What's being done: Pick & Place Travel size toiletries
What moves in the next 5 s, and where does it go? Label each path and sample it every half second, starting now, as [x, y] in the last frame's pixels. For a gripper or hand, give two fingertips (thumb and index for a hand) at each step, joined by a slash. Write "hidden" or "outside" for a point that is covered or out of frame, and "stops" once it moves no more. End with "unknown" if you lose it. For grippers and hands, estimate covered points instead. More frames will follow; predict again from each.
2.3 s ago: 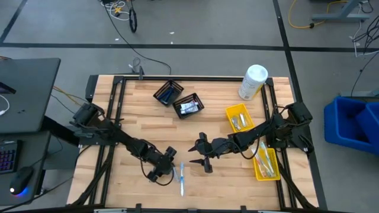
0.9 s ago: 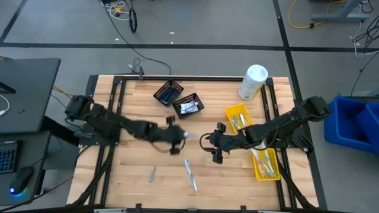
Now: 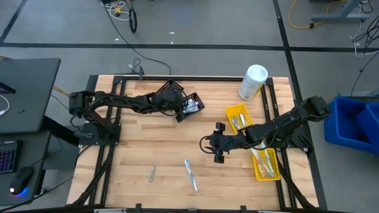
robot's left gripper: [187, 102]/[188, 105] [188, 104]/[189, 108] [187, 103]/[189, 109] [180, 125]/[181, 131] [174, 141]/[174, 146] [171, 145]/[172, 151] [163, 150]/[164, 155] [150, 162]/[154, 168] [150, 171]/[154, 177] [156, 173]/[160, 179] [154, 172]/[156, 177]
robot's right gripper: [205, 147]/[206, 139] [204, 148]/[205, 139] [204, 147]/[205, 139] [202, 151]/[204, 142] [197, 161]/[199, 153] [193, 165]/[196, 157] [188, 166]/[190, 158] [188, 164]/[190, 156] stops

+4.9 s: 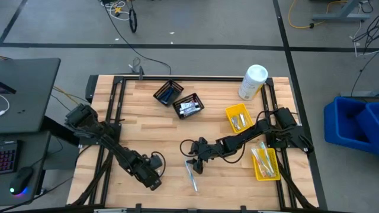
silver nail clipper: hidden hidden hidden [182, 152] [182, 151] [182, 151] [184, 151] [211, 134] [228, 126] [235, 122] hidden
robot's left gripper: [154, 172]/[157, 178] [156, 169]/[157, 171] [169, 158]/[170, 160] [180, 151]/[181, 153] [181, 150]/[181, 153] [181, 150]/[181, 153] [181, 148]/[182, 153] [181, 144]/[183, 150] stops
robot's right gripper: [187, 162]/[189, 154] [187, 162]/[189, 154] [183, 160]/[183, 151] [183, 158]/[182, 148] [182, 153]/[182, 148] [182, 153]/[182, 150] [186, 152]/[186, 150] [214, 137]/[215, 134] [244, 115]/[247, 114] [242, 119]/[245, 118] [228, 119]/[234, 115]

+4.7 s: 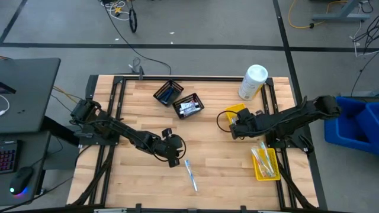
wrapped blue toothbrush: [191, 175] [191, 175] [191, 175] [191, 175] [191, 175] [192, 174] [196, 160] [200, 147] [201, 144] stops
robot's left gripper: [181, 144]/[183, 150] [181, 146]/[182, 152] [186, 161]/[184, 167] [194, 174]/[190, 180] [194, 173]/[190, 178] [191, 176]/[190, 177] [190, 158]/[189, 160] [196, 145]/[196, 146] [200, 141]/[200, 143] stops
robot's right gripper: [239, 119]/[244, 117] [215, 124]/[221, 119] [207, 140]/[210, 135] [203, 141]/[207, 135] [202, 141]/[207, 135] [203, 142]/[207, 136] [202, 150]/[203, 140] [201, 149]/[201, 140] [203, 145]/[204, 136] [203, 142]/[203, 139] [203, 141]/[204, 139]

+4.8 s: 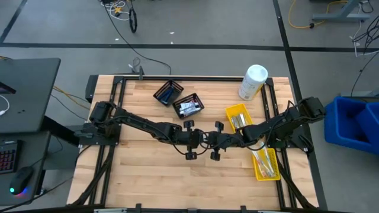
wrapped blue toothbrush: [202, 144] [206, 144] [232, 158] [256, 156] [261, 162] stops
robot's left gripper: [200, 140]/[200, 142] [200, 138]/[200, 142] [199, 138]/[200, 143] [199, 138]/[200, 143] [199, 138]/[200, 143] [199, 138]/[200, 143] [199, 138]/[200, 143] [195, 141]/[194, 146] [174, 127]/[174, 127] [154, 117]/[154, 118] [149, 123]/[149, 123]
robot's right gripper: [203, 141]/[203, 139] [207, 144]/[208, 143] [237, 159]/[237, 157] [273, 164]/[275, 162] [279, 168]/[280, 167] [277, 169]/[280, 165] [265, 160]/[270, 153] [235, 145]/[237, 139] [220, 145]/[220, 145] [231, 141]/[231, 141] [240, 138]/[240, 137]

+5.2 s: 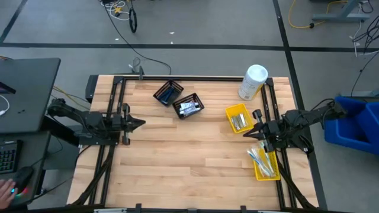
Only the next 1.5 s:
human hand: [3, 180]/[11, 180] [18, 175]/[27, 178] stops

